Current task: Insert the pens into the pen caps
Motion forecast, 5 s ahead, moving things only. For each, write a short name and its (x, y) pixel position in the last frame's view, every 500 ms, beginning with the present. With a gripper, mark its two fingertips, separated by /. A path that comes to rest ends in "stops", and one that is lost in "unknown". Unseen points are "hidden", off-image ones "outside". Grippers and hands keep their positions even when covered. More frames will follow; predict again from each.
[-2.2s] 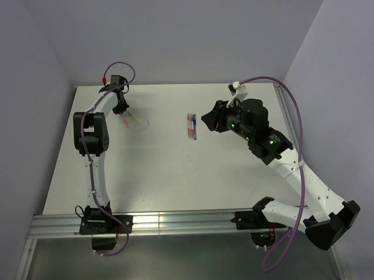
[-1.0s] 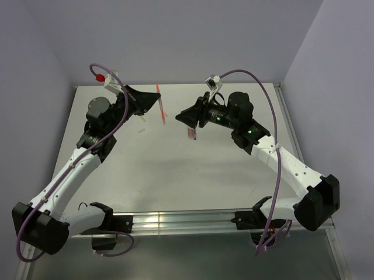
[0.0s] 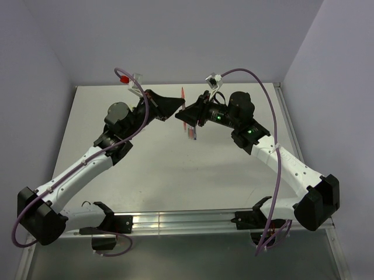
orange pen: (184, 109) (188, 111) (194, 111) (203, 113) (211, 121) (217, 128) (216, 130) (217, 131) (218, 131) stops
robot's left gripper: (182, 99)/(183, 99) (187, 101)/(187, 101) (177, 100)/(182, 100) (152, 73)/(159, 68) (155, 98)/(162, 94) (159, 105)/(165, 102) (162, 108)/(168, 105) (163, 109)/(168, 106) (164, 109)/(168, 107) (166, 111)/(170, 109) (165, 113)/(170, 110)
robot's right gripper: (175, 114)/(179, 111) (179, 113)/(179, 113) (182, 113)/(183, 112) (193, 115)/(194, 114) (206, 125)/(207, 125) (208, 129)/(209, 129) (208, 131)/(209, 131) (209, 132)/(210, 132) stops

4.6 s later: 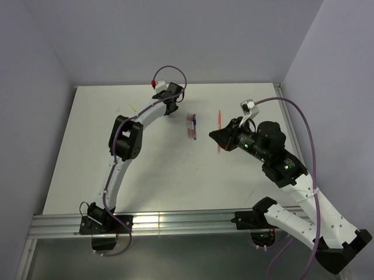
orange pen: (219, 132) (220, 132) (220, 132) (220, 133) (220, 133) (220, 133) (220, 133) (217, 131) (203, 114) (186, 118) (174, 123)
translucent pinkish pen cap: hidden hidden hidden hidden hidden hidden hidden (168, 121) (157, 90) (159, 94) (162, 98)
robot's left gripper: (166, 112)/(170, 109) (165, 113)/(170, 110) (166, 115)/(171, 113) (166, 116)/(170, 114) (166, 114)/(169, 112) (166, 114)/(169, 113) (167, 114)/(168, 113) (167, 118)/(168, 117) (159, 87)/(159, 86) (157, 94)/(157, 94) (163, 96)/(163, 96)
robot's right gripper: (210, 133)/(211, 132) (211, 133)/(212, 132) (211, 133)/(212, 132) (211, 133)/(212, 133) (211, 134)/(212, 133) (212, 134)/(213, 133) (211, 133)/(212, 133) (210, 133)/(211, 132) (197, 118)/(198, 118) (174, 118)/(175, 118) (165, 127)/(166, 127)

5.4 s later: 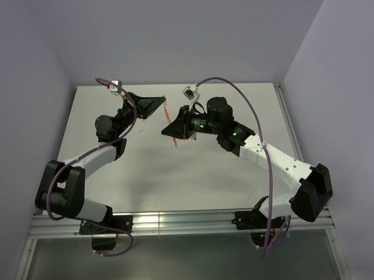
orange pen: (171, 127) (171, 127) (172, 127) (172, 127) (172, 127) (173, 126) (175, 126) (177, 125) (179, 125) (181, 126) (186, 127)
translucent pinkish pen cap: (165, 101) (165, 101) (165, 101) (166, 102) (167, 102) (168, 103) (170, 102) (172, 103) (174, 104) (178, 105) (184, 107)
robot's left gripper: (164, 98)/(164, 98) (164, 98)/(163, 97) (165, 98)/(164, 98) (165, 99)/(165, 99) (166, 100)/(166, 99) (167, 100)/(167, 100) (169, 100)/(169, 100) (170, 100)/(170, 100) (173, 101)/(173, 101) (178, 104)/(178, 104) (184, 106)/(185, 106)
robot's right gripper: (162, 132)/(162, 132) (163, 132)/(163, 132) (163, 132)/(164, 132) (163, 132)/(164, 132) (164, 132)/(164, 131) (166, 131)/(166, 131) (167, 131)/(168, 130) (168, 130)/(169, 129) (169, 128)/(170, 128) (172, 128)/(172, 128) (176, 130)/(176, 129)

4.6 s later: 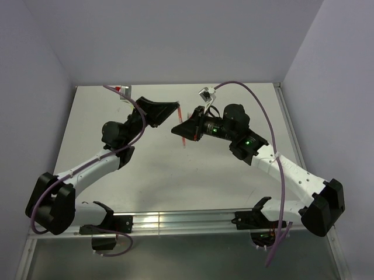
orange pen: (182, 127) (187, 128) (190, 129) (192, 131) (194, 128) (196, 126) (197, 125) (191, 126) (184, 128) stops
translucent pinkish pen cap: (178, 106) (186, 108) (188, 110) (190, 111) (193, 109) (196, 107) (198, 105) (191, 110) (184, 115) stops
robot's left gripper: (178, 104)/(178, 104) (186, 107)/(186, 107) (188, 110)/(189, 110) (191, 111)/(191, 112) (192, 112)/(192, 113) (193, 107)/(194, 107) (196, 99)/(196, 99) (180, 85)/(181, 85) (179, 115)/(180, 115) (182, 113)/(183, 113) (184, 115)/(185, 115)
robot's right gripper: (172, 129)/(173, 128) (177, 130)/(177, 129) (180, 132)/(180, 131) (182, 133)/(183, 132) (184, 134)/(184, 133) (185, 130)/(185, 129) (186, 120)/(190, 118) (199, 130)/(204, 128) (202, 132)/(208, 129) stops

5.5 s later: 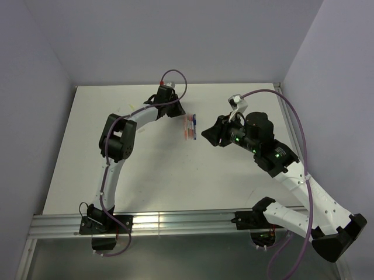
yellow pen: (137, 113) (137, 113) (136, 113) (136, 113) (136, 112) (140, 111) (154, 108) (166, 106) (171, 112) (177, 113) (180, 112)
robot's left gripper: (182, 114)/(184, 113) (146, 96)/(151, 94) (127, 109)/(133, 106) (130, 109)/(135, 106) (130, 111)/(135, 109) (133, 110)/(134, 110) (135, 95)/(136, 95) (163, 98)/(164, 97) (170, 103)/(170, 103) (175, 103)/(176, 103) (178, 104)/(179, 104)
robot's right gripper: (202, 132)/(209, 130) (202, 133)/(208, 130) (202, 133)/(208, 131) (202, 133)/(208, 131) (202, 134)/(208, 131) (202, 134)/(208, 131) (192, 133)/(198, 131) (177, 120)/(182, 119) (174, 114)/(180, 113) stops

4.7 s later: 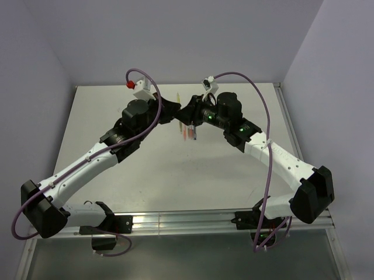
yellow pen: (179, 112) (180, 112) (181, 113) (185, 115) (193, 120) (205, 122) (205, 124) (206, 124) stops
clear pen cap: hidden hidden (141, 131) (141, 131) (141, 131) (141, 131) (142, 133) (143, 133) hidden hidden (165, 132)
robot's left gripper: (178, 104)/(178, 104) (178, 104)/(179, 104) (164, 101)/(170, 100) (124, 106)/(130, 102) (133, 126)/(138, 115) (137, 129)/(138, 121) (138, 131)/(139, 122) (140, 131)/(141, 124) (145, 124)/(151, 119) (161, 123)/(170, 122) (161, 130)/(170, 130)
robot's right gripper: (173, 115)/(178, 114) (176, 115)/(176, 115) (175, 115)/(176, 115) (180, 117)/(181, 117) (188, 125)/(189, 124) (200, 124)/(200, 123) (200, 125)/(201, 125) (201, 125)/(201, 125) (202, 124)/(203, 124) stops

